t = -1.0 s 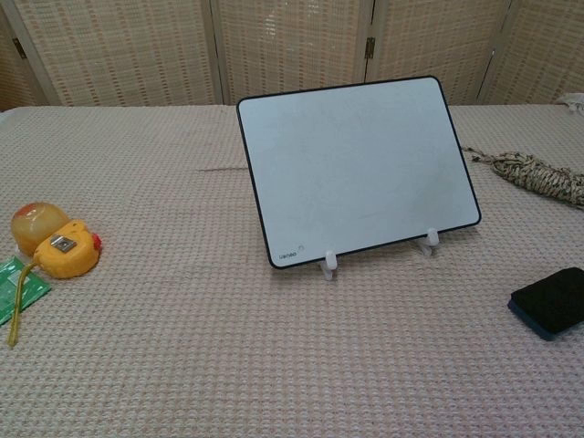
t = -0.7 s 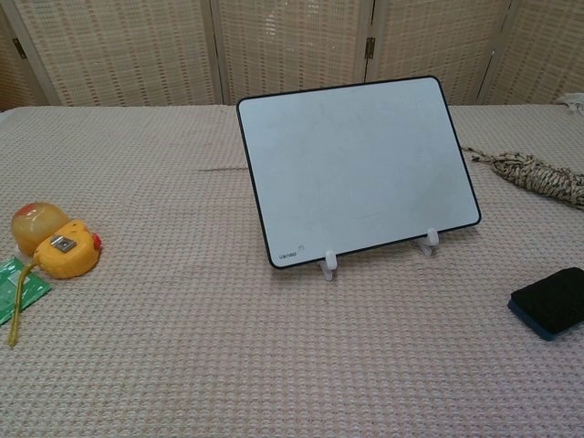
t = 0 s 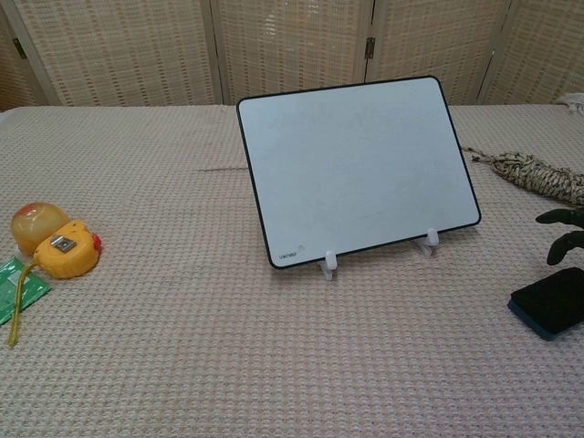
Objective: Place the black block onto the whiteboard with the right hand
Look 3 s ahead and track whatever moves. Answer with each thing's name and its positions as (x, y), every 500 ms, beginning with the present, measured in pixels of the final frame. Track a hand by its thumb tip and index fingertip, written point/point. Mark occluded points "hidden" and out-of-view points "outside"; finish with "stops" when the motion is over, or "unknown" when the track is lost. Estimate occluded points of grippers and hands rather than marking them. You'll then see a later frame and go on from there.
black and blue eraser block: (558, 302) (558, 302) (560, 304) (517, 240) (443, 170) (411, 145) (406, 145)
right robot hand: (582, 294)/(551, 263) (582, 301)/(539, 266) (582, 310)/(559, 280) (547, 250)/(518, 214) (464, 178)/(446, 145) (432, 160)/(406, 95) outside

